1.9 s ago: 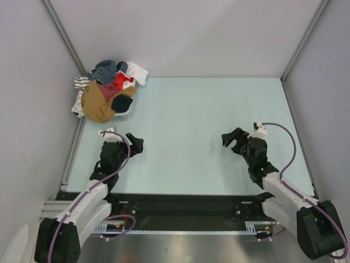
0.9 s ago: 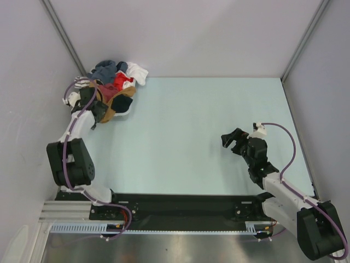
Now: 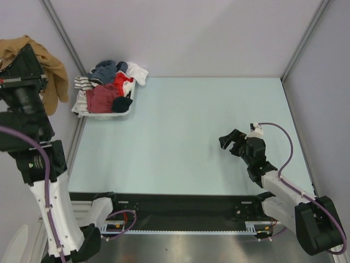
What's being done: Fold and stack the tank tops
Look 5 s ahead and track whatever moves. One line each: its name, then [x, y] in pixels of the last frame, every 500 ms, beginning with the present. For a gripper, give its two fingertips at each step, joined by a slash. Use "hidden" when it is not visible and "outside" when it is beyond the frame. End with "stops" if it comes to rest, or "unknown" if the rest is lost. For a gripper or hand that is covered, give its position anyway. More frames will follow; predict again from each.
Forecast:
tan tank top: [36, 71] [149, 117] [188, 143] [175, 133] [173, 138] [170, 138] [172, 142] [178, 155] [185, 155] stops
robot's left gripper: [30, 43]/[30, 43] [153, 100]/[153, 100] [181, 120]/[181, 120] [166, 116]/[166, 116] [165, 121]/[165, 121] [164, 122]/[164, 122] [158, 123]/[158, 122] [145, 134]/[156, 131] [145, 145]/[161, 144] [151, 147]/[161, 145] [154, 146]/[154, 146]
robot's right gripper: [220, 138]/[233, 143] [223, 135]/[236, 140] [219, 137]/[231, 138] [193, 153]/[200, 149] [177, 158]/[183, 151] [178, 157]/[183, 152] [184, 149]/[184, 149] [200, 153]/[200, 153] [218, 155]/[218, 155] [222, 150]/[222, 150] [220, 150]/[222, 150]

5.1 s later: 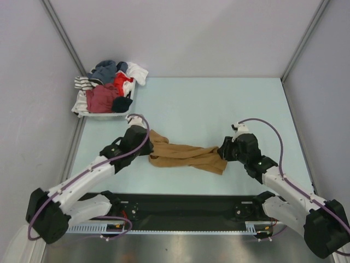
robot's left gripper: [152, 145]/[152, 145] [150, 147]/[150, 147] [148, 147]/[148, 147] [146, 151]/[146, 151] [147, 151]/[147, 151] [149, 149]/[150, 149] [156, 134]/[161, 133] [147, 137]/[159, 135] [153, 148]/[164, 149] [154, 148]/[163, 149] [161, 146]/[161, 146]
robot's right gripper: [218, 151]/[222, 150] [211, 155]/[219, 154] [205, 141]/[215, 141] [203, 140]/[213, 141] [208, 141]/[209, 141] [217, 131]/[217, 131] [220, 137]/[220, 137] [219, 135]/[219, 135] stops

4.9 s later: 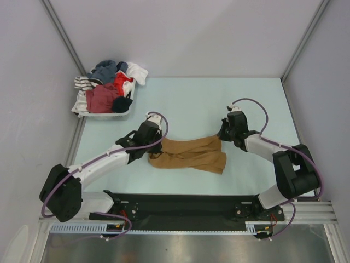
tan tank top: [187, 152] [186, 145] [174, 132] [181, 144] [187, 157] [190, 145] [192, 134] [192, 134] [192, 134] [190, 134] [188, 134]
robot's left gripper: [161, 146]/[161, 146] [154, 126]/[154, 126] [116, 118]/[116, 118] [141, 127]/[141, 127] [159, 122]/[159, 122] [164, 98]/[173, 96] [151, 105]/[168, 105] [154, 129]/[165, 130] [161, 134]/[161, 134] [133, 123]/[141, 120] [130, 121]/[147, 116]
robot's right gripper: [219, 134]/[219, 134] [226, 119]/[226, 119] [258, 109]/[258, 109] [241, 112]/[241, 112] [232, 114]/[232, 114] [227, 87]/[233, 91] [227, 108]/[234, 112] [226, 141]/[234, 144] [229, 147]/[236, 150] stops

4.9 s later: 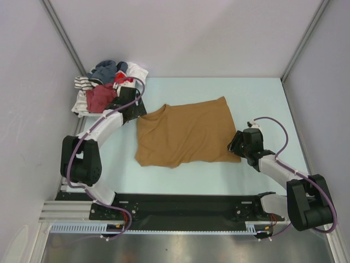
robot's left gripper: [126, 118]/[142, 113] [137, 146]/[153, 143] [135, 157]/[150, 152] [138, 157]/[138, 157] [131, 146]/[136, 144] [138, 150]/[151, 147] [157, 162]/[167, 160] [161, 166]/[170, 164] [169, 163]/[176, 162] [171, 164]/[171, 164] [166, 170]/[166, 170]
robot's right gripper: [229, 146]/[236, 149] [235, 149]/[242, 153] [234, 157]/[240, 162] [240, 162]/[240, 162] [243, 152]/[243, 152] [239, 151]/[243, 154] [234, 161]/[240, 167] [239, 161]/[239, 161] [240, 160]/[240, 160] [241, 161]/[241, 161] [242, 161]/[242, 161]

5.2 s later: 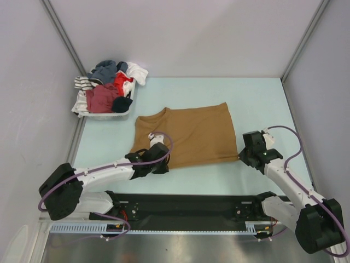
robot's left gripper: [167, 168]/[167, 168] [164, 154]/[164, 154] [165, 149]/[165, 149] [164, 145]/[164, 145] [156, 140]/[169, 138] [152, 142]/[165, 142] [151, 144]/[164, 144] [150, 144]/[162, 144] [152, 145]/[164, 146] [157, 142]/[169, 144] [160, 143]/[171, 146]
robot's right gripper: [242, 157]/[242, 157] [240, 146]/[240, 146] [239, 139]/[239, 139] [236, 134]/[236, 134] [235, 128]/[242, 132] [235, 139]/[241, 142] [234, 146]/[236, 147] [236, 152]/[236, 152] [239, 168]/[243, 171] [233, 150]/[241, 153] [233, 144]/[239, 147]

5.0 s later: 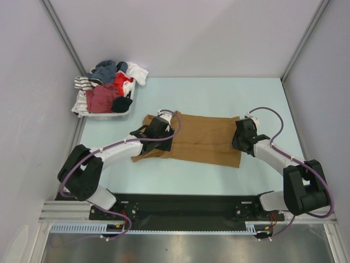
robot's left gripper: [161, 143]/[171, 146] [165, 143]/[171, 144] [168, 144]/[168, 144] [168, 142]/[168, 142] [169, 140]/[169, 140] [170, 137]/[170, 137] [169, 138]/[169, 138] [167, 137]/[167, 137] [167, 139]/[167, 139] [156, 129]/[170, 130] [161, 105]/[174, 104]
robot's right gripper: [234, 144]/[239, 146] [235, 144]/[240, 146] [237, 148]/[237, 148] [240, 146]/[240, 146] [245, 146]/[245, 146] [242, 147]/[242, 147] [245, 148]/[245, 148] [242, 143]/[242, 143] [241, 143]/[241, 143] [243, 121]/[249, 124] [238, 113]/[243, 117]

